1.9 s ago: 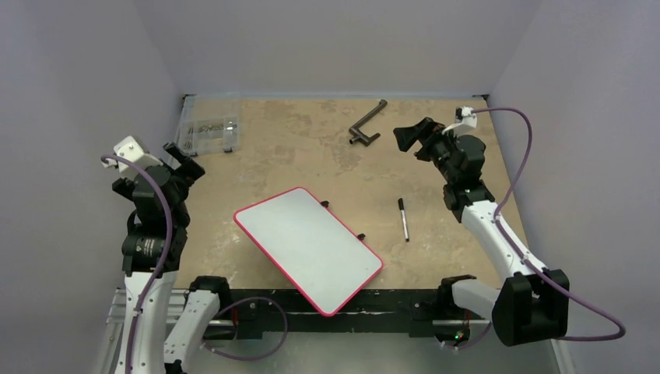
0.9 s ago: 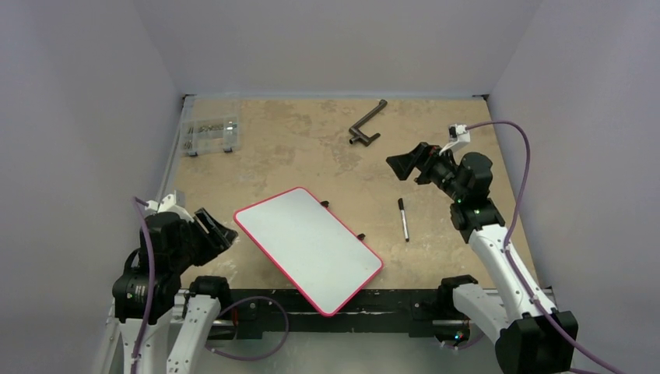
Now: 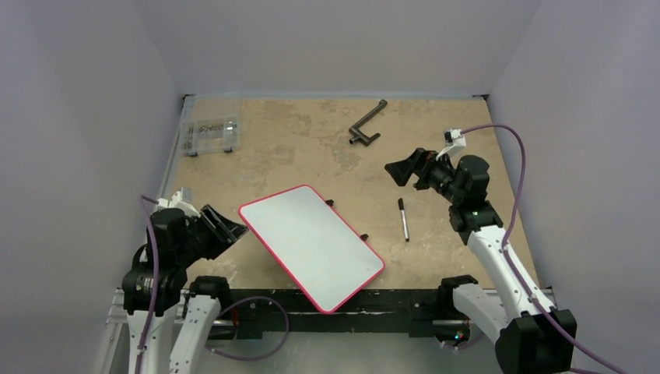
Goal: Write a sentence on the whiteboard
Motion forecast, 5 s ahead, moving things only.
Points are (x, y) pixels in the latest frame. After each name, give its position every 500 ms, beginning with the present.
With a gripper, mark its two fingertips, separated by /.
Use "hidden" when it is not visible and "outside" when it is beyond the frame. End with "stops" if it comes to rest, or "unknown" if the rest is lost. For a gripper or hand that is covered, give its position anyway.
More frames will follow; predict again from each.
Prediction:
red-framed whiteboard: (312, 247) (312, 247) (322, 227) (334, 194) (344, 185) stops
white marker: (403, 220) (403, 220) (403, 220) (403, 220) (403, 220) (403, 220) (403, 220) (403, 220) (402, 218) (401, 221) (393, 194)
black marker cap: (401, 205) (401, 205) (401, 205) (401, 205) (401, 205) (401, 205) (401, 205) (401, 204) (399, 203) hidden (389, 173)
robot's left gripper: (238, 235)/(246, 228) (259, 228)/(260, 226) (275, 197)/(276, 196) (312, 146)/(313, 146) (340, 131)/(341, 130) (333, 136)/(340, 135) (329, 131)/(339, 129) (311, 127)/(323, 127) (291, 154)/(304, 154) (284, 158)/(297, 159) (295, 158)/(304, 159)
robot's right gripper: (387, 165)/(407, 165) (386, 167)/(405, 167) (380, 187)/(398, 190) (374, 201)/(393, 203) (382, 199)/(403, 203) (401, 199)/(422, 208) (403, 213)/(415, 218) (403, 215)/(407, 217) (399, 212)/(402, 214) (402, 216)/(402, 216) (392, 187)/(392, 187)

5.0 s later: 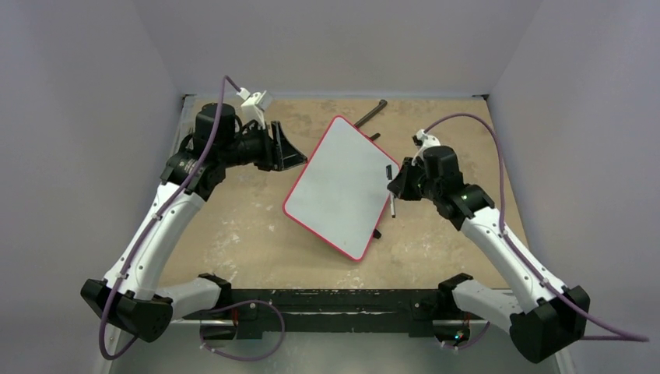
white marker: (392, 192) (353, 187) (341, 188) (336, 188) (335, 188) (334, 189) (333, 175) (331, 161) (336, 148) (339, 149) (335, 154)
black marker cap: (389, 173) (340, 169) (326, 171) (320, 173) (318, 174) (317, 175) (313, 165) (310, 154) (313, 144) (316, 145) (313, 149)
robot's left gripper: (296, 158)/(305, 159) (310, 156)/(316, 157) (313, 163)/(319, 164) (318, 166)/(321, 167) (316, 170)/(320, 171) (317, 172)/(319, 173) (318, 167)/(319, 168) (309, 152)/(310, 152) (313, 143)/(314, 143) (316, 143)/(317, 143) (313, 147)/(313, 148)
robot's right gripper: (390, 186)/(390, 186) (349, 180)/(349, 180) (332, 183)/(332, 183) (327, 180)/(327, 180) (326, 181)/(326, 181) (325, 181)/(325, 181) (320, 182)/(338, 161) (338, 156)/(348, 146) (340, 153)/(339, 147) (335, 159)/(334, 155) (334, 163)/(333, 159)

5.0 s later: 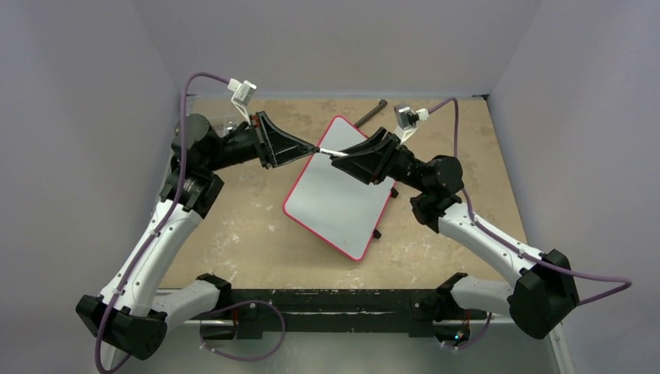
white marker: (335, 154) (333, 155) (333, 156) (332, 157) (331, 158) (330, 165) (327, 167) (345, 164) (352, 172) (357, 179) (361, 183)
black marker cap: (312, 150) (311, 151) (310, 152) (310, 153) (308, 154) (307, 161) (303, 162) (280, 159) (258, 187) (256, 206) (262, 220)
robot's left gripper: (312, 148)/(312, 148) (311, 149)/(311, 149) (311, 151)/(311, 151) (311, 152)/(311, 152) (309, 153)/(309, 153) (305, 156)/(305, 156) (304, 162)/(304, 163) (284, 153)/(285, 153) (257, 194)/(258, 194) (255, 207)/(256, 206) (247, 208)/(262, 202)
robot's right gripper: (334, 163)/(333, 159) (333, 161)/(332, 159) (328, 161)/(327, 160) (327, 161)/(327, 160) (325, 162)/(325, 161) (324, 165)/(324, 165) (332, 171)/(332, 171) (350, 166)/(350, 165) (355, 175)/(355, 174) (359, 180)/(360, 179) (361, 183)/(361, 182)

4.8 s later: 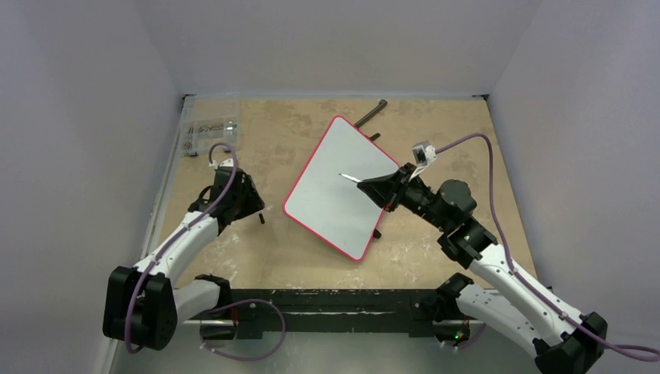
red-framed whiteboard: (341, 188) (341, 188) (341, 188) (344, 188) (350, 188) (359, 190) stops
white marker: (360, 182) (364, 184) (365, 190) (367, 194) (370, 198) (372, 199) (370, 197) (366, 190) (364, 187) (358, 191) (349, 199)
robot's left gripper: (249, 209)/(262, 204) (253, 183)/(268, 178) (287, 142)/(300, 141) (319, 143)/(325, 142) (341, 138)/(343, 138) (362, 150)/(370, 148) (333, 133)/(347, 132) (317, 159)/(326, 159) (321, 166)/(326, 166) (324, 174)/(325, 174) (327, 173)/(327, 173)
robot's right gripper: (360, 183)/(360, 183) (363, 185)/(363, 184) (365, 189)/(366, 189) (366, 196)/(367, 195) (368, 199)/(369, 198) (371, 201)/(372, 200) (369, 197)/(370, 196) (365, 190)/(366, 190) (362, 188)/(363, 187) (358, 190)/(359, 189) (347, 198)/(347, 198)

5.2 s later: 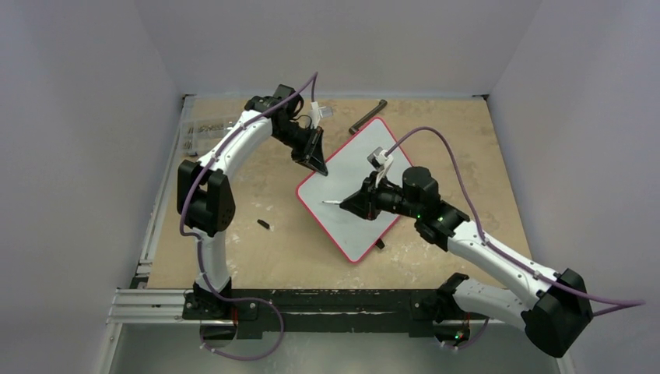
robot's right gripper: (341, 204)/(342, 203) (333, 196)/(334, 195) (330, 193)/(331, 192) (335, 201)/(335, 200) (340, 207)/(341, 207) (342, 201)/(343, 200) (341, 191)/(342, 191) (339, 193)/(339, 193) (342, 200)/(343, 200) (343, 196)/(343, 195) (341, 192)/(342, 192)

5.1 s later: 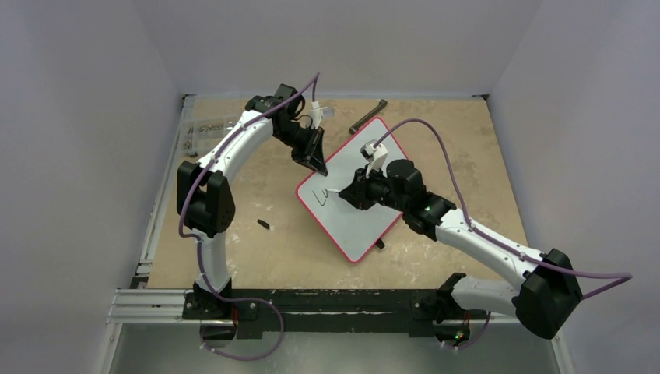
robot's right gripper: (340, 193)/(341, 192) (338, 194)/(339, 193) (342, 188)/(343, 187) (343, 186)/(344, 186) (341, 187)/(342, 186) (342, 189)/(343, 189) (348, 197)/(349, 196) (349, 198)/(350, 197) (345, 184)/(346, 183) stops

